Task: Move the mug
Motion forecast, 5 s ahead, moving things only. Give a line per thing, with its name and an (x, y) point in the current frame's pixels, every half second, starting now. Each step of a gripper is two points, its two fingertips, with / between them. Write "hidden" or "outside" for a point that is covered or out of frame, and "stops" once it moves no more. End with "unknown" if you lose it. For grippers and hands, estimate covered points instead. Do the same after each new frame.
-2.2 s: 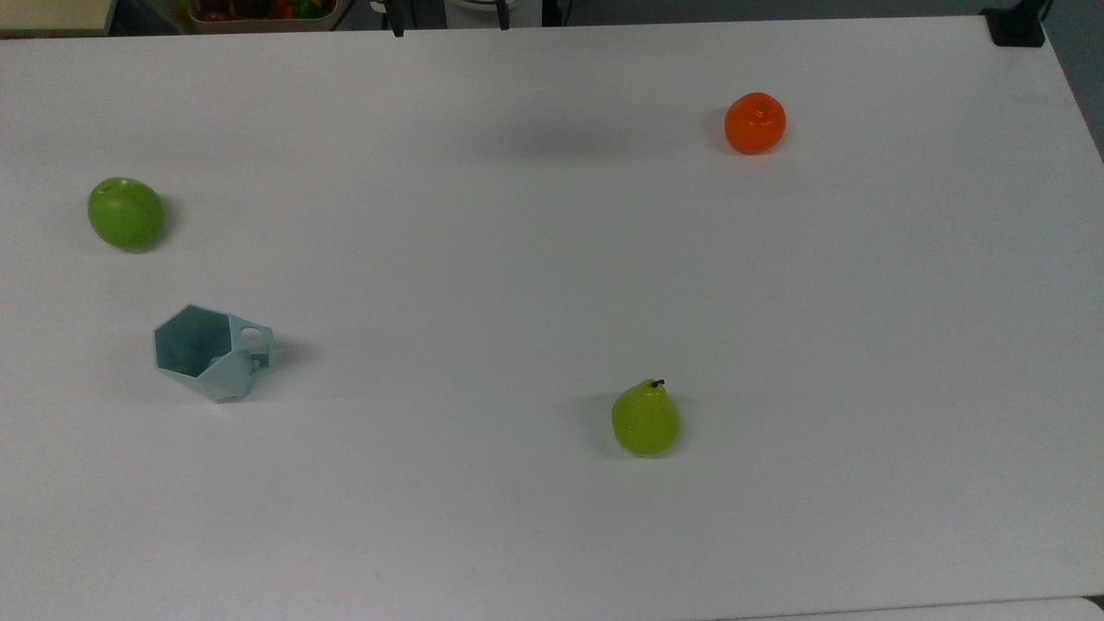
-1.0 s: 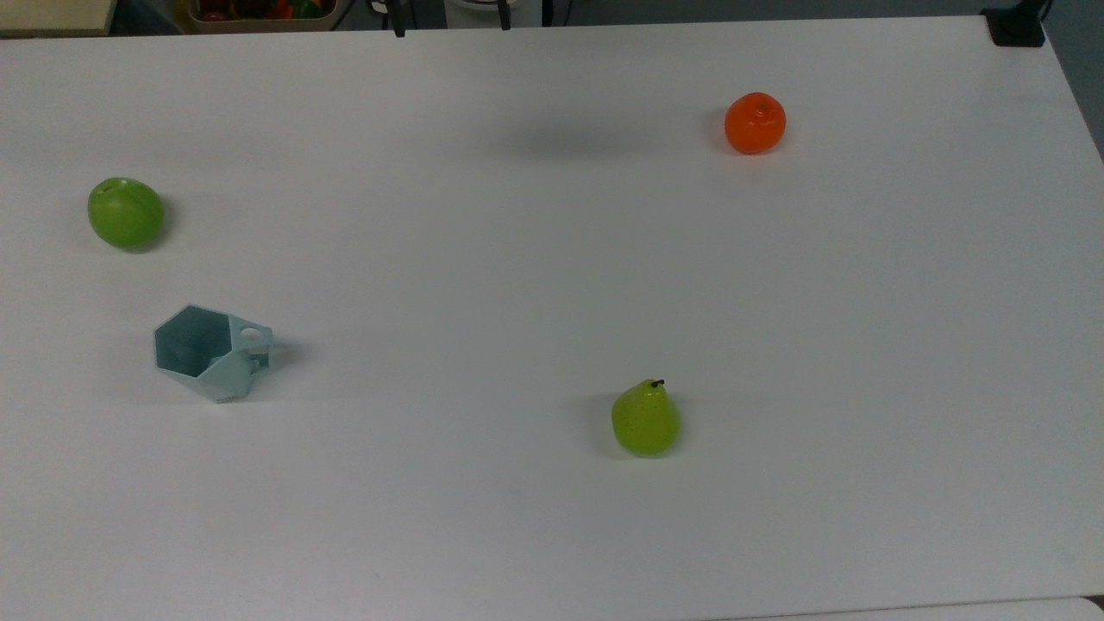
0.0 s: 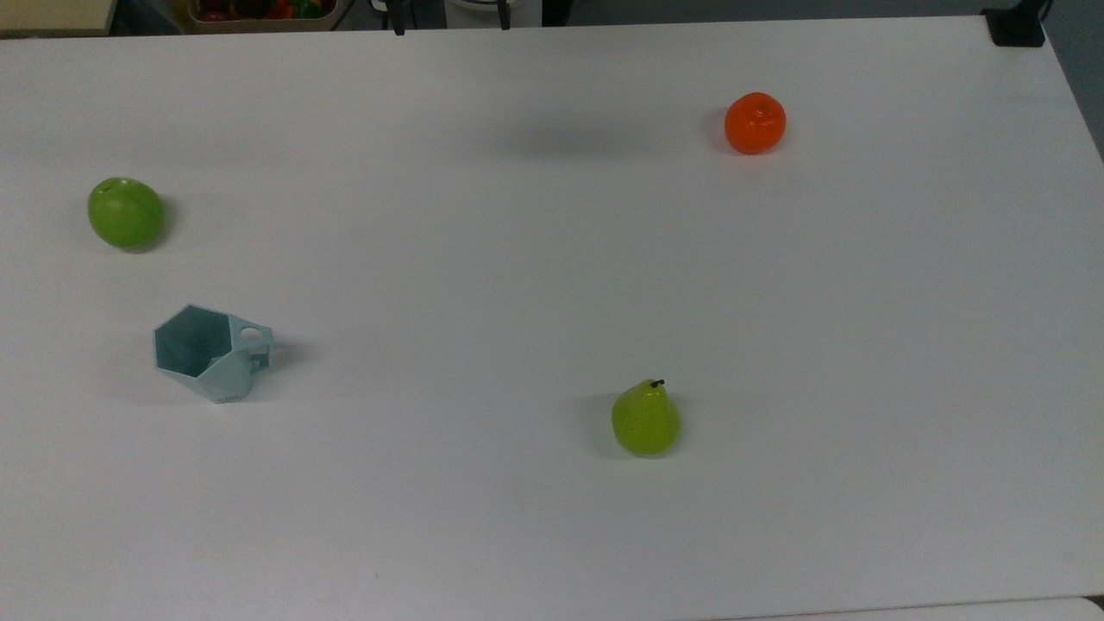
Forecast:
gripper: (404, 25)/(501, 19) (397, 18)/(490, 28) (370, 62)/(447, 99) (322, 136)/(375, 184) (289, 224)/(328, 276) (278, 279)/(306, 322) (266, 301)/(290, 344) (256, 317)/(279, 360) (257, 321)/(280, 364) (245, 327)/(267, 367) (246, 343)/(255, 357)

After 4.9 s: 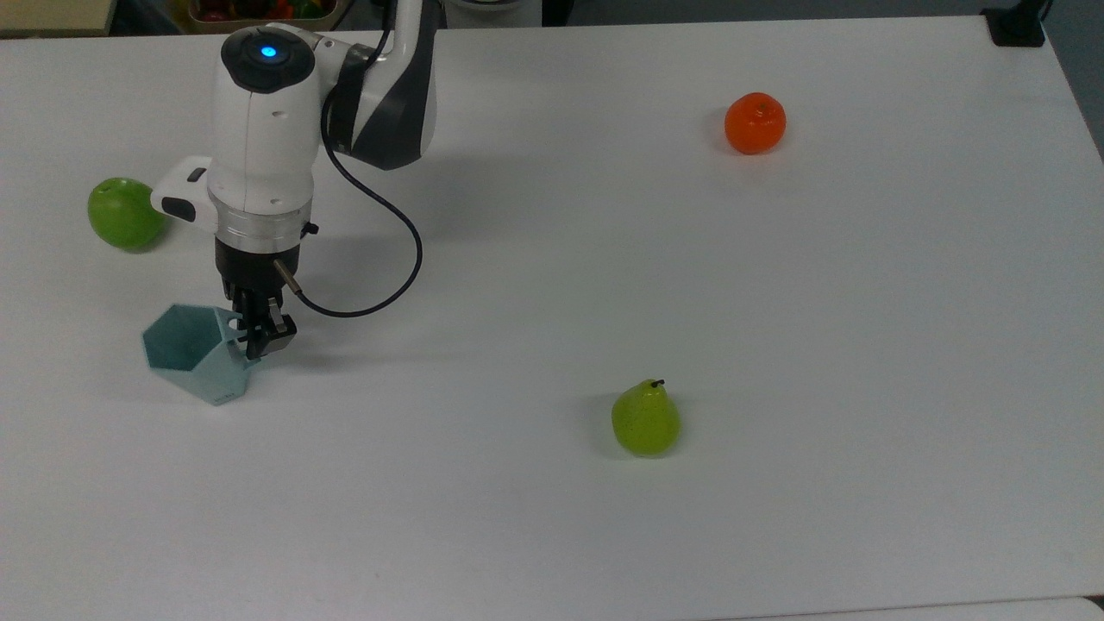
teal hexagonal mug: (200, 354) (197, 357) (190, 352) (252, 276) (365, 148) (419, 98) (404, 144) (402, 174) stops
gripper: (248, 340)/(259, 359) (246, 343)/(255, 357) (236, 341)/(245, 356) (281, 278)/(294, 292) (410, 108)/(433, 114) (416, 60)/(438, 58) (398, 128)/(417, 126) (396, 153)/(415, 151) (381, 145)/(435, 138) (369, 74)/(448, 60) outside

